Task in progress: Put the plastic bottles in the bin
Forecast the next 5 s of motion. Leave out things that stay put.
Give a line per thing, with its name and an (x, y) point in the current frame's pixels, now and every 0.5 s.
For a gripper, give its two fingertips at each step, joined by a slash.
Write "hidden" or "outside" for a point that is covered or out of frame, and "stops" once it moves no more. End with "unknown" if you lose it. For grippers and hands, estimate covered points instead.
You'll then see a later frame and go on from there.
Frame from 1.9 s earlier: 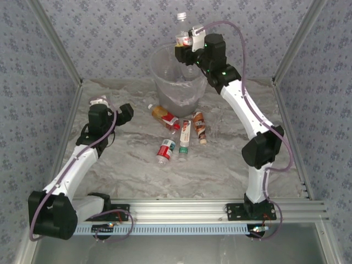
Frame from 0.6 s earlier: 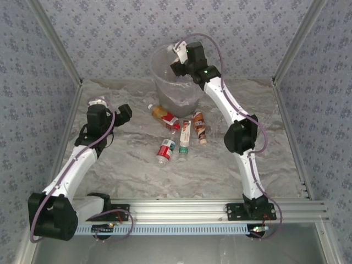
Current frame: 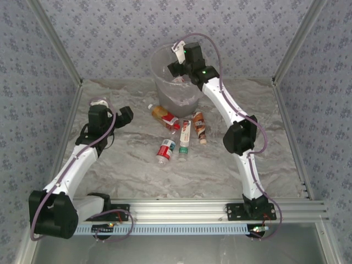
clear bottle with red cap: (167, 146) (167, 146) (167, 146) (167, 146) (167, 146) (167, 146) (167, 146) (166, 145) (166, 143) (165, 138) (162, 131)
robot's left gripper: (110, 116)/(127, 108) (113, 122)/(130, 114) (123, 130)/(139, 123) (139, 138)/(157, 135) (154, 142)/(172, 144) (159, 142)/(176, 147) (159, 144)/(174, 150) (160, 145)/(172, 150) (161, 144)/(171, 148) (161, 139)/(171, 142) (160, 132)/(170, 135)
robot's right gripper: (172, 63)/(187, 53) (177, 58)/(196, 48) (189, 76)/(210, 69) (202, 101)/(222, 99) (210, 105)/(230, 106) (212, 106)/(233, 108) (213, 106)/(234, 109) stops

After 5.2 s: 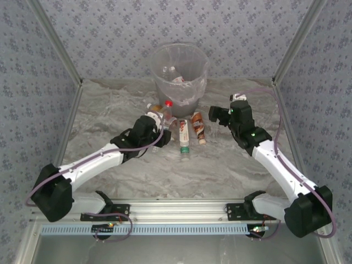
clear bottle with red cap: (161, 128) (156, 113) (157, 94) (169, 71) (176, 54) (176, 54) (176, 63) (179, 76) (180, 79) stops
robot's left gripper: (158, 128)/(168, 131) (152, 116)/(163, 118) (153, 94)/(164, 97) (165, 68)/(176, 72) (169, 53)/(181, 57) (172, 44)/(183, 47) (173, 56)/(184, 62) (170, 57)/(185, 64) (168, 55)/(184, 63) (162, 59)/(179, 65) (149, 74)/(166, 75)
robot's right gripper: (214, 108)/(234, 111) (214, 109)/(234, 111) (213, 110)/(232, 110) (216, 110)/(235, 109) (216, 111)/(236, 110) (218, 113)/(238, 112) (223, 114)/(244, 114) (222, 114)/(243, 114) (220, 115)/(241, 114) (216, 118)/(237, 119) (215, 119)/(234, 123)

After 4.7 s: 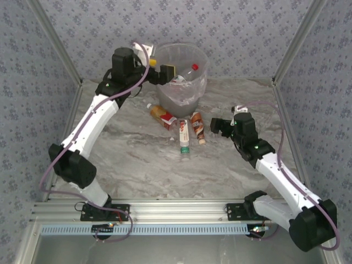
brown coffee bottle: (199, 128) (199, 128) (199, 128) (199, 128) (199, 128) (200, 128) (203, 129) (207, 130) (211, 130) (213, 122) (209, 103)
robot's left gripper: (155, 61)/(173, 66) (140, 86)/(158, 83) (117, 105)/(137, 99) (111, 110)/(129, 101) (108, 114)/(126, 104) (108, 115)/(126, 105) (109, 115)/(126, 105) (109, 115)/(127, 106) (111, 116)/(128, 106) stops
robot's right gripper: (215, 119)/(234, 121) (215, 121)/(233, 125) (210, 126)/(228, 130) (196, 124)/(213, 126) (191, 122)/(204, 121) (192, 119)/(205, 119) (197, 121)/(208, 120) (202, 123)/(213, 124) (207, 121)/(218, 122) (207, 110)/(218, 110) (202, 92)/(212, 91)

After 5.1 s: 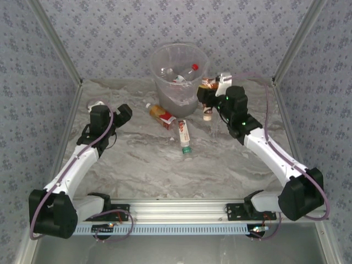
brown coffee bottle: (208, 98) (196, 66) (192, 56) (191, 59) hidden hidden hidden hidden hidden hidden hidden
robot's left gripper: (111, 118)/(125, 107) (108, 118)/(123, 107) (107, 119)/(122, 108) (106, 121)/(120, 109) (107, 122)/(121, 110) (109, 122)/(123, 110) (115, 125)/(128, 114) stops
robot's right gripper: (200, 86)/(210, 85) (185, 54)/(196, 51) (182, 46)/(192, 43) (182, 47)/(192, 44) (179, 59)/(194, 55) (185, 62)/(204, 56) (194, 100)/(213, 97) (183, 123)/(202, 121) (176, 127)/(193, 125) (176, 131)/(190, 129) (179, 132)/(190, 130)

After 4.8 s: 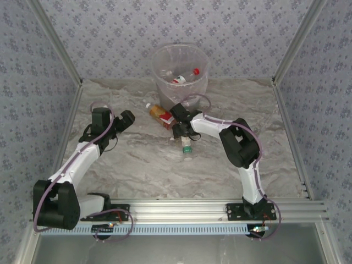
bottle with white and green label: (185, 138) (189, 138) (194, 137) (198, 131) (202, 123) (205, 109) (200, 81) (195, 57) (196, 50) (193, 65) (190, 76)
robot's left gripper: (116, 125)/(130, 114) (116, 125)/(130, 114) (117, 126)/(131, 115) (118, 126)/(132, 115) (120, 127)/(133, 116) (125, 125)/(137, 113) (135, 127)/(147, 116) (135, 127)/(147, 116) (132, 127)/(144, 116) stops
robot's right gripper: (178, 133)/(190, 131) (182, 133)/(193, 131) (186, 127)/(197, 126) (190, 118)/(201, 117) (194, 108)/(205, 108) (200, 98)/(211, 97) (189, 62)/(201, 60) (189, 38)/(201, 36) (188, 35)/(200, 32) (185, 43)/(200, 44) (185, 48)/(205, 50)

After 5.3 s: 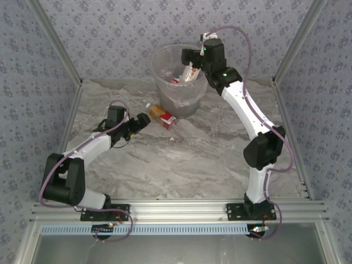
amber bottle with red label: (162, 116) (162, 116) (162, 116) (162, 116) (162, 116) (159, 117) (157, 118) (156, 118) (154, 118) (152, 119) (144, 112)
robot's left gripper: (136, 129)/(148, 119) (143, 128)/(157, 119) (153, 127)/(167, 117) (158, 125)/(172, 115) (158, 122)/(172, 113) (148, 131)/(165, 124) (145, 122)/(163, 120) (146, 119)/(163, 119) (148, 118)/(160, 118) (147, 120)/(158, 119) (139, 114)/(150, 113)
robot's right gripper: (187, 50)/(208, 51) (200, 69)/(222, 69) (208, 102)/(229, 101) (212, 112)/(233, 112) (213, 112)/(233, 112) (212, 113)/(232, 113) stops

